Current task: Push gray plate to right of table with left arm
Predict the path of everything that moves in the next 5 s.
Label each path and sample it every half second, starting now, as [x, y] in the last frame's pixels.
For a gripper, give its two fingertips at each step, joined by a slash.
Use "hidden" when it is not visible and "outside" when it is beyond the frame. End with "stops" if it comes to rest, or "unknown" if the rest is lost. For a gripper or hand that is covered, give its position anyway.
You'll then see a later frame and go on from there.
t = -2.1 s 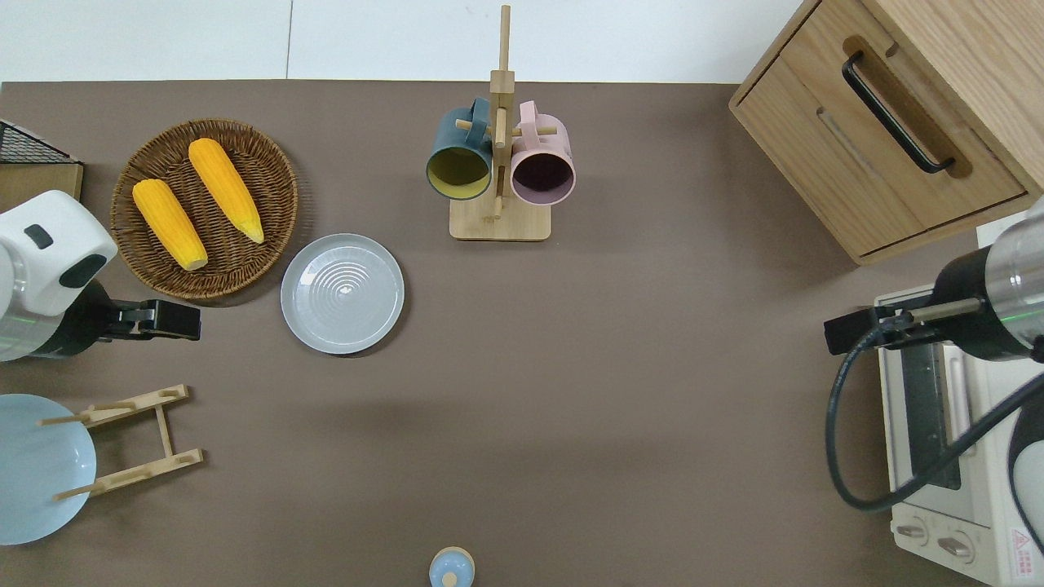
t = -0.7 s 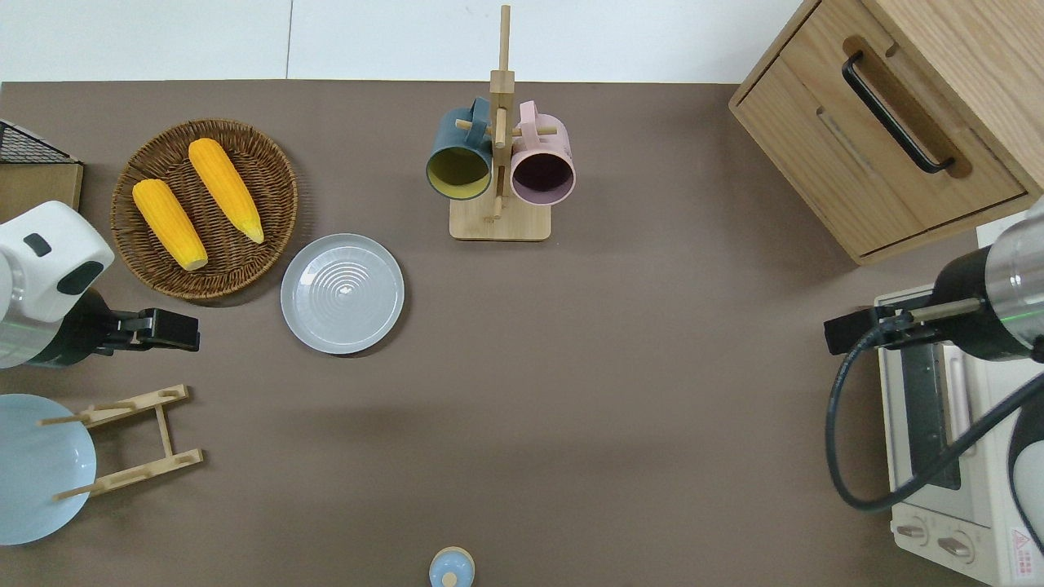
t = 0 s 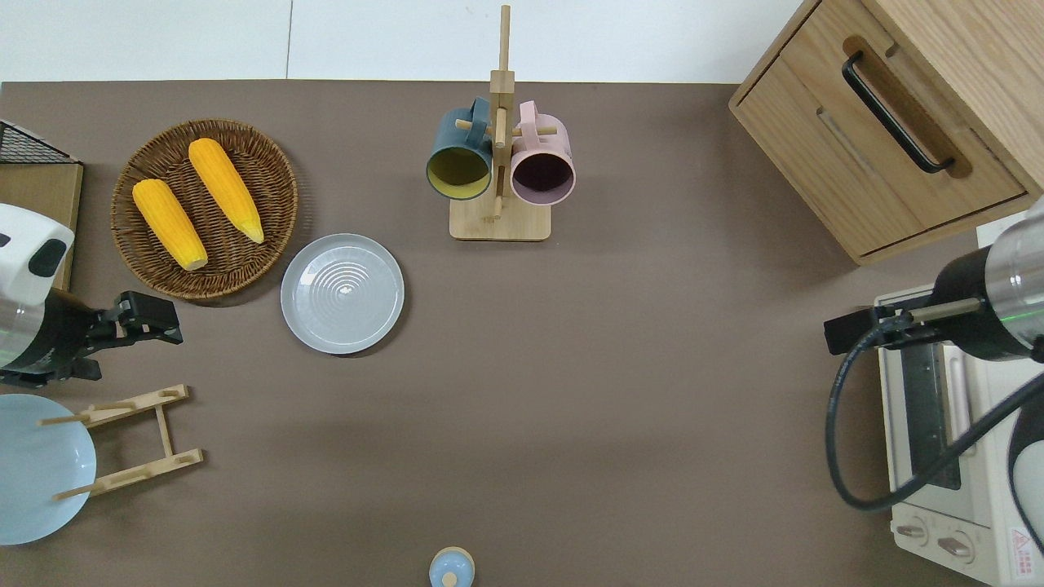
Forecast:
gray plate: [343, 293] [343, 293] [343, 293] [343, 293] [343, 293] [343, 293] [343, 293] [344, 293] [362, 296] [389, 300] [426, 310]
robot's left gripper: [177, 337]/[101, 371] [210, 321]/[147, 366] [240, 322]/[186, 367] [292, 319]/[245, 363] [310, 318]/[268, 361] [326, 321]/[285, 363] [327, 324]/[294, 360] [313, 336]/[310, 340] [312, 336]/[310, 338] [347, 341]/[346, 344] [395, 354]/[393, 356]

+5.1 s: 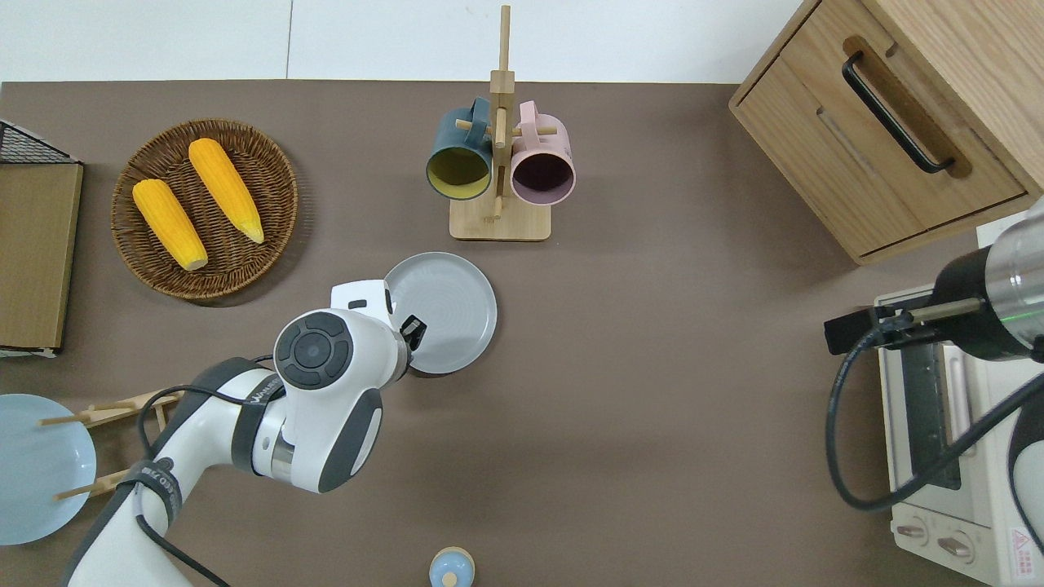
gray plate: [437, 313] [488, 324] [538, 324] [581, 330] [616, 337] [646, 336] [653, 339] [660, 341] stops
robot's left gripper: [407, 358]/[405, 361] [459, 370]/[457, 373] [512, 371]/[511, 373] [553, 376]/[551, 379] [588, 385]/[586, 387] [623, 385]/[621, 387] [633, 389]/[632, 391] [641, 380]/[625, 402] [644, 362]/[609, 408] [598, 338]/[551, 375] [516, 309]/[455, 342]

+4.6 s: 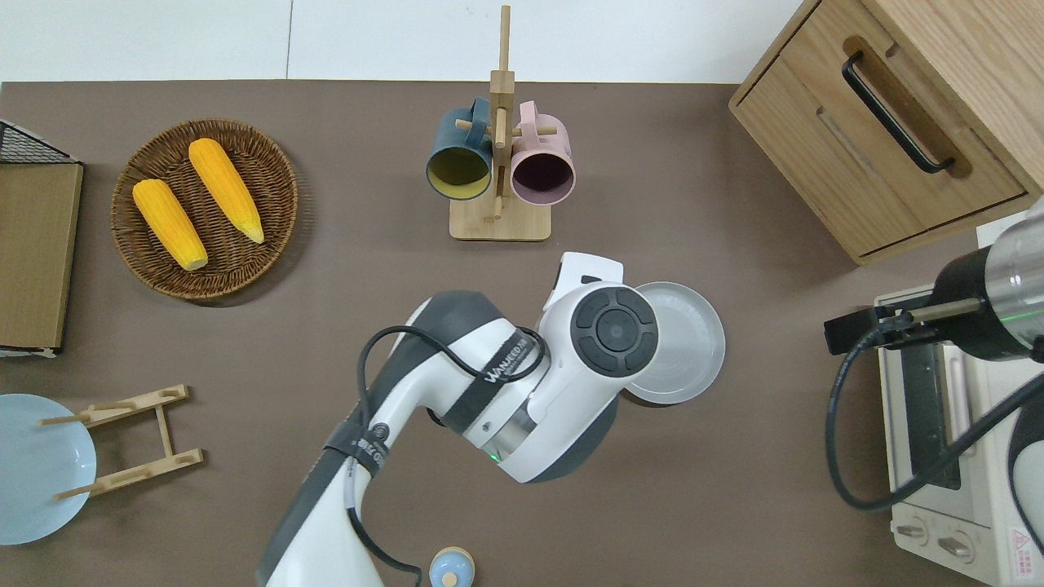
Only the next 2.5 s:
robot's left gripper: [583, 329]/[532, 364] [503, 310]/[440, 340] [413, 309]/[338, 330] [299, 308]/[215, 313] [182, 328]/[93, 327] [144, 379]/[57, 373]

